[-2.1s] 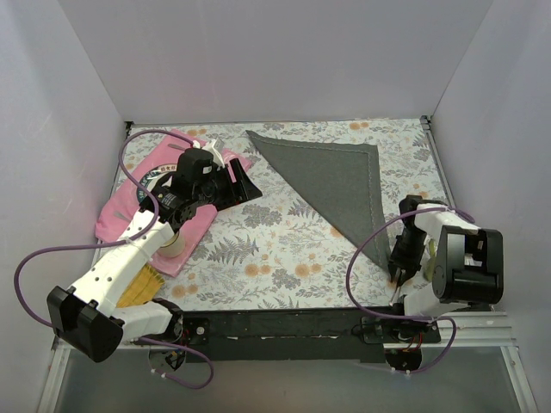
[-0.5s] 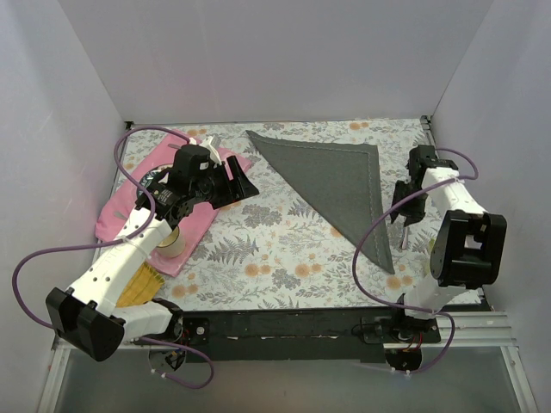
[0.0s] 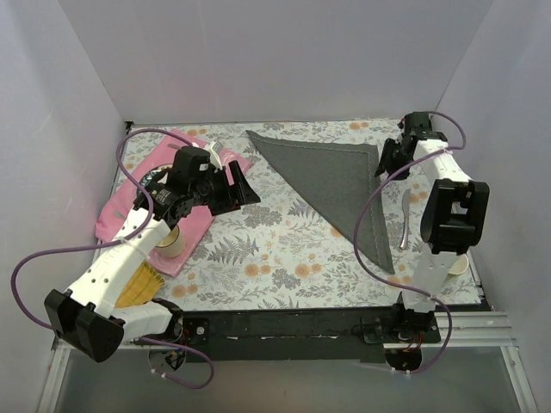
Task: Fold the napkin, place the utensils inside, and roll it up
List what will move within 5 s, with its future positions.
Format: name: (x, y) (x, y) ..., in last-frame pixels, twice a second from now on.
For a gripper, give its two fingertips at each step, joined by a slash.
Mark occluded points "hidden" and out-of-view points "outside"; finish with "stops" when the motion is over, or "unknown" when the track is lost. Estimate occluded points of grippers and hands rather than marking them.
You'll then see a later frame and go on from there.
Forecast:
robot's left gripper: (240, 206)/(259, 198) (238, 210)/(257, 202) (239, 206)/(259, 197) (239, 207)/(259, 198) (238, 207)/(259, 198) (238, 206)/(259, 197) (242, 190)/(257, 182) (263, 149)/(267, 146) (261, 137)/(263, 136) (257, 138)/(258, 137) (256, 132)/(259, 129)
robot's right gripper: (376, 175)/(387, 179) (371, 151)/(378, 153) (370, 156)/(377, 158) (370, 158)/(376, 160) (374, 154)/(374, 154) (376, 151)/(381, 152) (375, 190)/(383, 193) (379, 247)/(380, 248) (378, 248)/(379, 249) (384, 257)/(385, 257) (383, 228)/(391, 231)

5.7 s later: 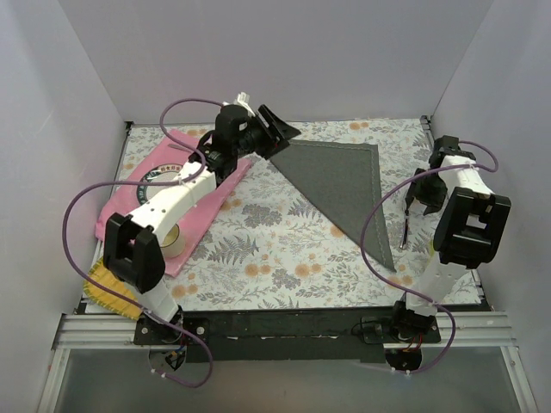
silver table knife: (405, 219) (405, 219) (408, 219) (408, 220) (408, 218) (396, 210) (355, 200) (314, 190) (312, 189) stops
robot's left gripper: (287, 142)/(297, 130) (264, 166)/(277, 156) (262, 171)/(278, 162) (259, 170)/(275, 161) (260, 169)/(275, 160) (260, 169)/(276, 160) (259, 174)/(275, 165) (251, 179)/(266, 169) (250, 180)/(266, 170) (248, 182)/(264, 172) (245, 181)/(261, 171)
robot's right gripper: (408, 208)/(423, 213) (405, 220)/(413, 223) (407, 227)/(411, 228) (409, 227)/(409, 227) (408, 227)/(408, 227) (402, 210)/(402, 210) (345, 190)/(345, 190) (320, 195)/(320, 195) stops

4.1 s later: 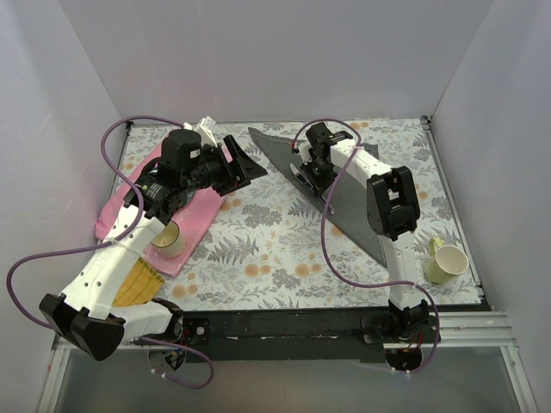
robot's left gripper: (250, 180)/(266, 170) (247, 182)/(263, 172) (244, 181)/(261, 171) (242, 181)/(260, 170) (243, 179)/(262, 166) (234, 162)/(247, 151) (242, 143)/(253, 134) (246, 142)/(255, 134) (252, 136)/(256, 131) (260, 137)/(262, 136) (289, 140)/(291, 139)
robot's right gripper: (318, 194)/(318, 194) (317, 194)/(317, 194) (316, 193)/(316, 193) (316, 193)/(316, 193) (312, 195)/(318, 191) (324, 176)/(333, 174) (339, 195)/(349, 193) (352, 191)/(362, 190) (354, 194)/(363, 193) (353, 205)/(362, 205) (353, 217)/(363, 217)

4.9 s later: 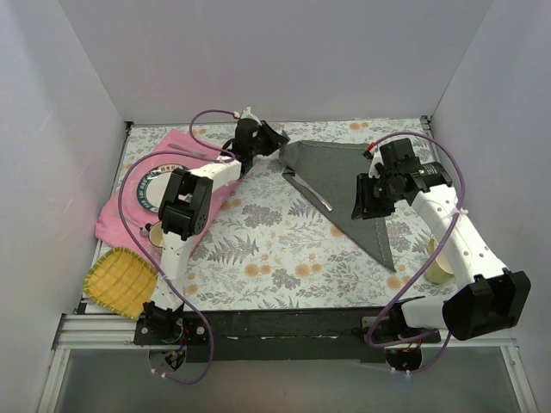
robot's left gripper: (285, 140)/(286, 139) (302, 157)/(305, 156) (320, 177)/(323, 176) (319, 187)/(323, 185) (321, 187)/(325, 185) (322, 191)/(328, 187) (325, 177)/(337, 170) (313, 168)/(318, 164) (314, 180)/(318, 176) (309, 181)/(313, 177) (309, 177)/(312, 173)
robot's right gripper: (353, 216)/(362, 216) (352, 220)/(361, 221) (352, 228)/(361, 228) (352, 228)/(361, 229) (352, 231)/(361, 231) (353, 233)/(362, 233) (343, 215)/(353, 218) (322, 160)/(328, 163) (314, 153)/(315, 154) (327, 151)/(327, 151) (330, 147)/(331, 149)

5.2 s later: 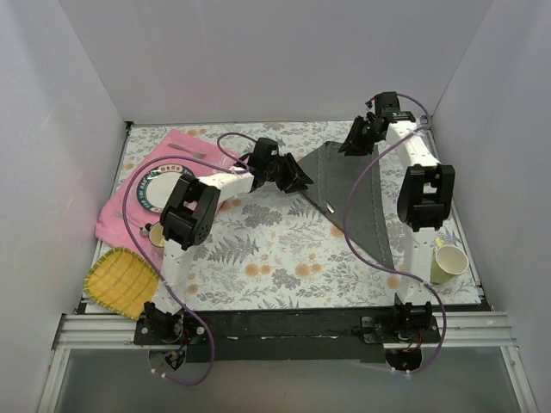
grey cloth napkin: (346, 190) (346, 190) (346, 190) (346, 190) (346, 190) (345, 188) (341, 184) (338, 180) (336, 177) stops
robot's left gripper: (307, 188)/(313, 182) (286, 188)/(300, 182) (266, 217)/(286, 215) (255, 225)/(280, 227) (250, 223)/(276, 225) (251, 222)/(276, 224) (253, 219)/(279, 217) (252, 226)/(277, 220) (254, 226)/(278, 217) stops
robot's right gripper: (340, 151)/(345, 154) (365, 224)/(376, 230) (367, 253)/(377, 266) (378, 259)/(385, 272) (382, 256)/(388, 266) (386, 261)/(387, 264) (368, 215)/(369, 215) (331, 185)/(331, 185) (322, 175)/(322, 175) (313, 171)/(314, 171) (305, 172)/(306, 172)

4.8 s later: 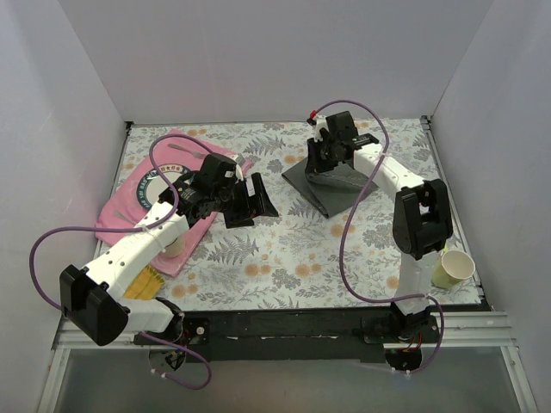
robot's left gripper: (253, 222)/(277, 213) (254, 222)/(277, 212) (259, 218)/(282, 207) (284, 186)/(303, 175) (283, 170)/(303, 164) (286, 167)/(301, 162) (298, 159)/(301, 158) (301, 166)/(302, 165) (303, 166)/(304, 165) (315, 169)/(316, 168) (343, 182)/(345, 181)
robot's right gripper: (306, 171)/(307, 171) (299, 171)/(300, 171) (287, 161)/(294, 159) (345, 173)/(356, 175) (341, 199)/(349, 202) (342, 200)/(348, 202) (338, 210)/(343, 212) (327, 203)/(333, 205) (327, 203)/(332, 204) (344, 187)/(352, 190) (347, 184)/(360, 187)

